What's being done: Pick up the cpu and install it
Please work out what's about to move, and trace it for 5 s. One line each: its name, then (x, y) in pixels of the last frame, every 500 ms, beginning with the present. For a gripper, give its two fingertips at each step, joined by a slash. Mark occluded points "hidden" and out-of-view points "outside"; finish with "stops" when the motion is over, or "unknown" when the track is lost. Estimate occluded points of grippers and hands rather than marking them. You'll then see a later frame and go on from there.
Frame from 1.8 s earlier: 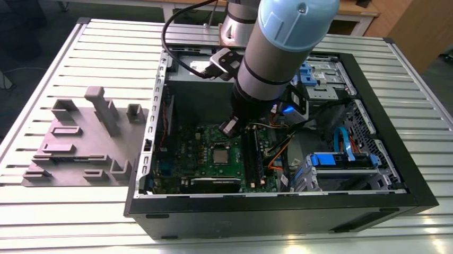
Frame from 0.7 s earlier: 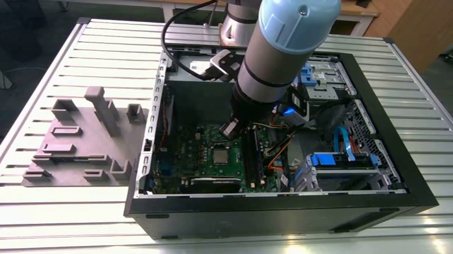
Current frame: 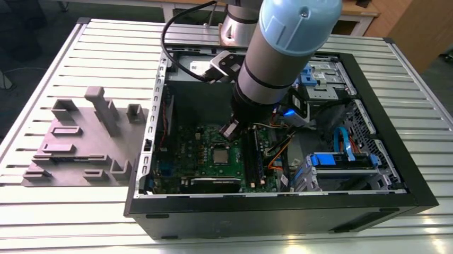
metal CPU socket load plate: (220, 138) (220, 139) (220, 140) (220, 142) (220, 149) (221, 157) stops
gripper: (239, 137)/(239, 137) (239, 138)/(239, 138) (240, 139)/(240, 139) (240, 140)/(240, 140) (240, 140)/(240, 140) (240, 140)/(240, 140) (239, 140)/(239, 140) (234, 140)/(234, 140) (232, 141)/(232, 141) (232, 145)/(232, 145) (229, 148)/(229, 148)

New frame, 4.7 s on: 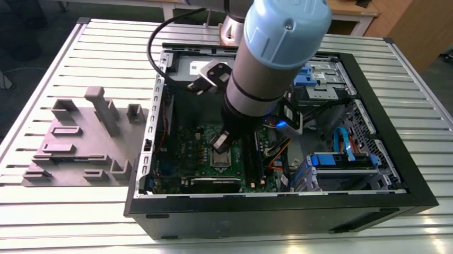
gripper: (232, 147)/(232, 147) (228, 149)/(228, 149) (219, 149)/(219, 149) stops

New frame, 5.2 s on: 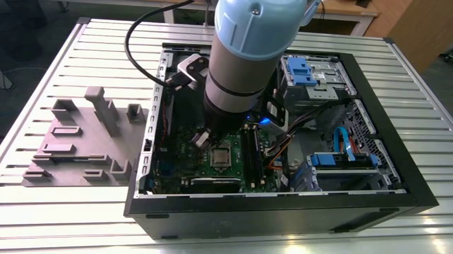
gripper: (218, 146)/(218, 146) (218, 145)/(218, 145) (218, 143)/(218, 143) (218, 142)/(218, 142) (219, 138)/(219, 138) (220, 133)/(220, 133) (223, 130)/(223, 130) (238, 128)/(238, 128) (241, 126)/(241, 126) (241, 125)/(241, 125) (241, 122)/(241, 122)

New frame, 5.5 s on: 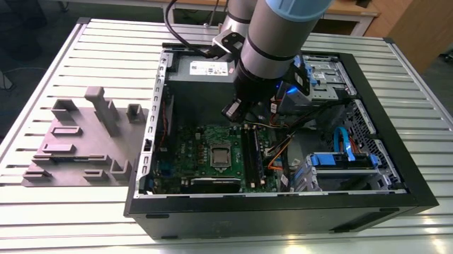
gripper: (241, 121)/(241, 122) (240, 120)/(240, 120) (240, 122)/(240, 122) (240, 123)/(240, 123) (240, 124)/(240, 124) (240, 126)/(240, 126) (241, 128)/(241, 128) (241, 129)/(241, 129) (241, 131)/(241, 132) (241, 134)/(241, 135) (242, 137)/(241, 137)

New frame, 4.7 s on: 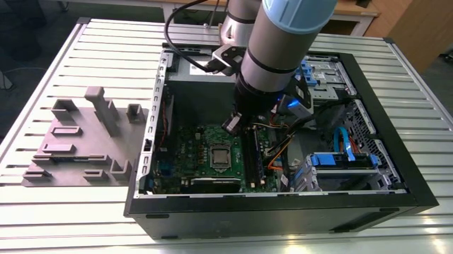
gripper: (241, 136)/(241, 136) (242, 139)/(242, 139) (242, 142)/(242, 142) (242, 142)/(242, 142) (242, 141)/(242, 141) (241, 139)/(241, 139) (239, 140)/(239, 140) (237, 141)/(237, 141) (236, 143)/(236, 143) (235, 145)/(235, 145) (235, 147)/(235, 147)

